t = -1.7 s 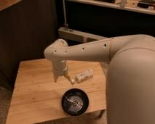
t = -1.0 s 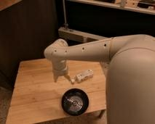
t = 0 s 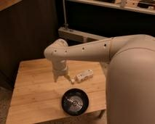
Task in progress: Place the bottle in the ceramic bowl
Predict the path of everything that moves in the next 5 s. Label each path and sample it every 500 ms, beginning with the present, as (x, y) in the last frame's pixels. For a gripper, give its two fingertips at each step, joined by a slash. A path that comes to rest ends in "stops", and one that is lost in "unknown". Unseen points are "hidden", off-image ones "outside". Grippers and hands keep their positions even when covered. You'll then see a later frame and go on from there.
robot's right gripper: (55, 80)/(70, 79) (55, 80)/(70, 79) (55, 80)/(70, 79) (57, 79)/(72, 80) (58, 78)/(72, 80) (58, 78)/(72, 80) (58, 78)/(73, 80) (58, 78)/(73, 80) (58, 78)/(73, 80) (58, 77)/(72, 79) (57, 69)/(71, 68)

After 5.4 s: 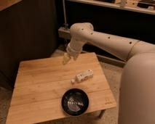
robot's right gripper: (61, 64)/(73, 59) (73, 63)/(77, 56) (78, 63)/(79, 56) (78, 64)/(75, 55) (84, 67)/(76, 57) (88, 74)/(78, 64) (89, 74)/(80, 64) (89, 74)/(80, 64) (89, 74)/(79, 65) (91, 80)/(82, 71) (91, 80)/(82, 72)

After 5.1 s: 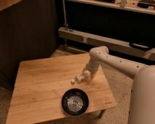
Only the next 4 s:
white plastic bottle: (82, 77) (83, 80) (83, 81) (84, 81) (84, 80) (85, 85) (84, 91) (78, 97) (74, 103)
robot's right gripper: (91, 79)/(81, 71) (90, 80)/(81, 72) (90, 81)/(82, 75) (87, 79)/(86, 78) (87, 75)/(86, 75) (90, 77)/(89, 77) (92, 88)/(86, 83) (85, 94)/(70, 86) (83, 98)/(67, 91)

